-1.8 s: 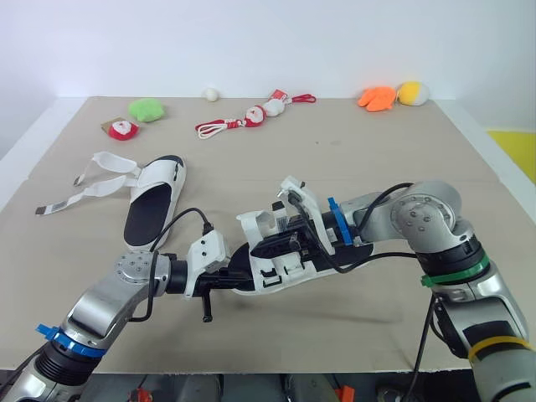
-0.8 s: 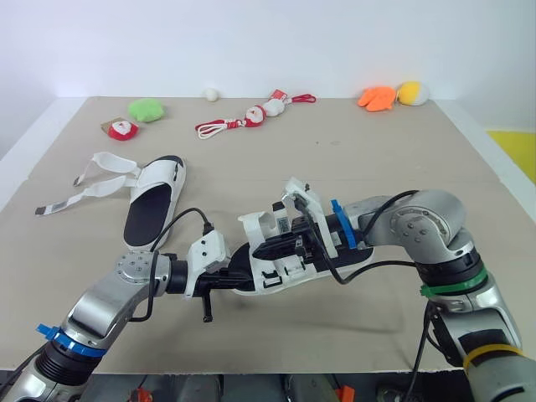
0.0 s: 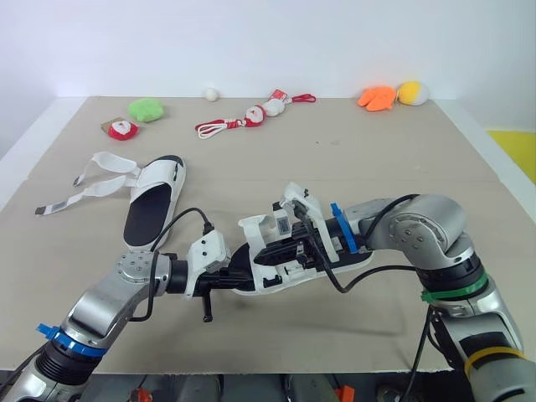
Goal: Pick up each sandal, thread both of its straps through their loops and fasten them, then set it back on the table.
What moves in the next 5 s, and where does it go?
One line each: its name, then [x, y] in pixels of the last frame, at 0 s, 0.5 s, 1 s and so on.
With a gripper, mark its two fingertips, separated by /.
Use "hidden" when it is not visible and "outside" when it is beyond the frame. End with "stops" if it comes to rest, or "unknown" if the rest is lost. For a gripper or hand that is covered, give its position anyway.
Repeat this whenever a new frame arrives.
right gripper: [253, 260]/[255, 257] [259, 276]/[261, 271] [271, 288]/[276, 263] [301, 329]/[306, 300] [292, 304]/[296, 275] [264, 265]/[276, 244] [265, 260]/[267, 256] [278, 274]/[282, 262] [304, 280]/[305, 251] [296, 295]/[297, 277] [287, 309]/[290, 302]

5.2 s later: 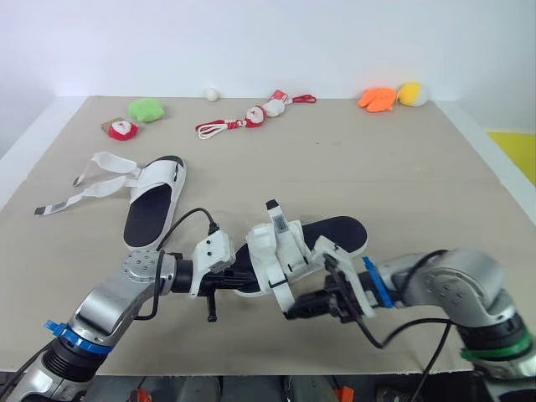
white and black sandal: [296, 253] [297, 254] [298, 254] [296, 253] [295, 253] [297, 255] [303, 261] [310, 266] [308, 255] stops
right gripper: [284, 315]/[286, 312] [308, 337]/[307, 319] [323, 349]/[321, 323] [303, 321]/[312, 317] [289, 308]/[301, 315] [292, 319]/[297, 321] [296, 307]/[298, 308] [281, 258]/[284, 257] [281, 225]/[282, 224] [275, 226]/[277, 225] [269, 228]/[271, 226]

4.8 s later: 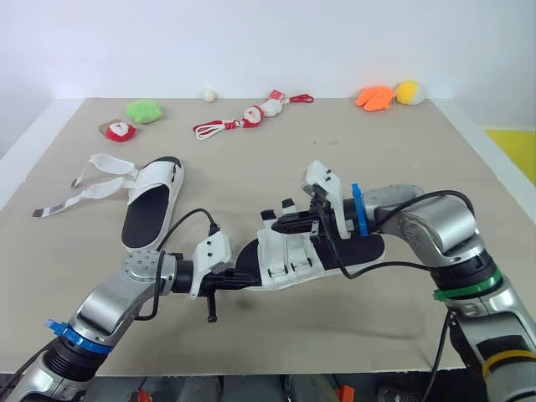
white and black sandal: [307, 255] [307, 255] [307, 255] [307, 255] [308, 255] [310, 255] [305, 252] [304, 257] [303, 253] [323, 231] [409, 165]
left gripper: [261, 281]/[260, 286] [261, 281]/[260, 286] [261, 281]/[260, 286] [262, 282]/[260, 286] [263, 282]/[261, 286] [264, 282]/[262, 286] [267, 291]/[256, 264] [252, 260]/[235, 228] [259, 253]/[242, 219] [266, 243]/[248, 210] [274, 227]/[254, 196]
right gripper: [271, 227]/[274, 225] [265, 229]/[267, 228] [268, 228]/[271, 226] [269, 224]/[275, 213] [270, 221]/[280, 199] [266, 213]/[275, 166] [329, 223]/[319, 193] [319, 243]/[312, 212] [305, 243]/[300, 229] [317, 224]/[315, 219] [402, 156]/[408, 149]

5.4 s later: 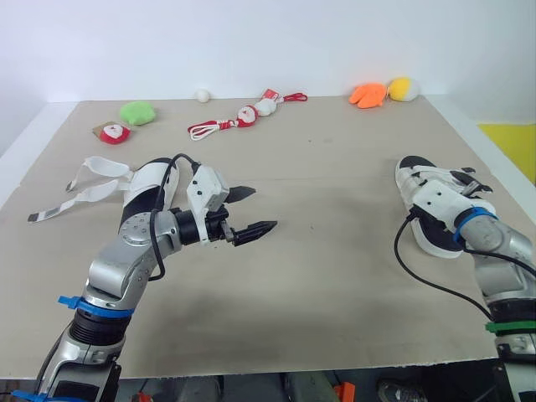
white and black sandal: [137, 202] [138, 201] [138, 200] [138, 199] [155, 200] [180, 215] [206, 237] [231, 258] [239, 258] stops
left gripper: [278, 222]/[256, 190] [193, 198]/[170, 182] [152, 182]/[133, 182] [156, 178]/[148, 184] [172, 174]/[169, 181] [196, 194]/[193, 200] [221, 226]/[218, 230] [245, 258]/[243, 261] [253, 259]/[250, 261] [255, 256]/[253, 258] [249, 241]/[241, 261]
right gripper: [421, 186]/[425, 180] [347, 185]/[356, 163] [298, 192]/[306, 158] [288, 192]/[297, 157] [289, 188]/[299, 153] [298, 196]/[305, 160] [310, 210]/[314, 173] [322, 224]/[322, 186] [324, 231]/[323, 193] [324, 237]/[323, 198] [323, 240]/[323, 202]

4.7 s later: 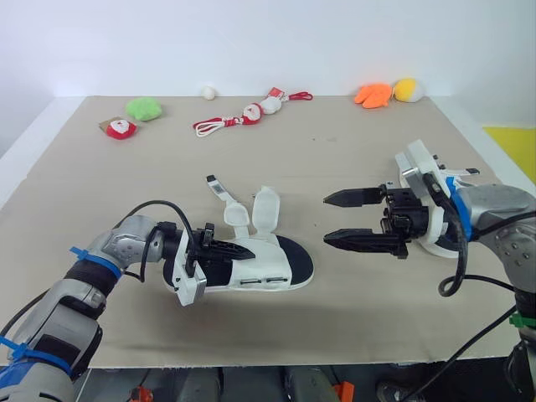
left gripper: [255, 255]/[253, 258] [245, 234]/[234, 262] [228, 219]/[214, 202] [230, 207]/[218, 203] [229, 193]/[226, 196] [232, 190]/[228, 194] [242, 189]/[239, 192] [268, 237]/[265, 242] [263, 282]/[255, 287] [266, 305]/[255, 296] [270, 327]/[255, 304]
right gripper: [323, 239]/[322, 200] [322, 241]/[323, 203] [302, 249]/[305, 247] [292, 260]/[295, 265] [290, 263]/[292, 268] [290, 263]/[292, 268] [290, 264]/[292, 269] [289, 266]/[292, 271] stops

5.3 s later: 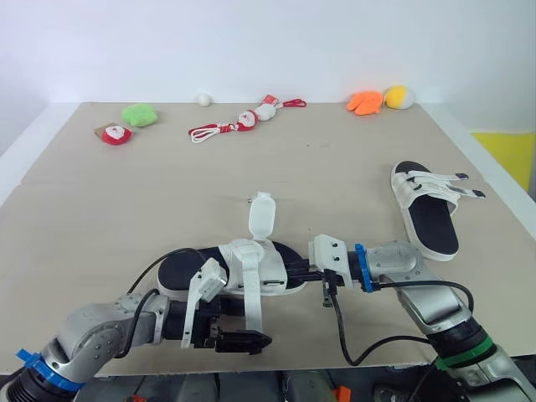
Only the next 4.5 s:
white and black sandal: [429, 208] [427, 207] [425, 207] [422, 205] stops
left gripper: [272, 340]/[255, 309] [262, 293]/[253, 278] [251, 245]/[250, 248] [252, 271]/[250, 272] [248, 274]/[245, 275] [249, 275]/[246, 276] [249, 278]/[246, 279] [246, 282]/[244, 283] stops

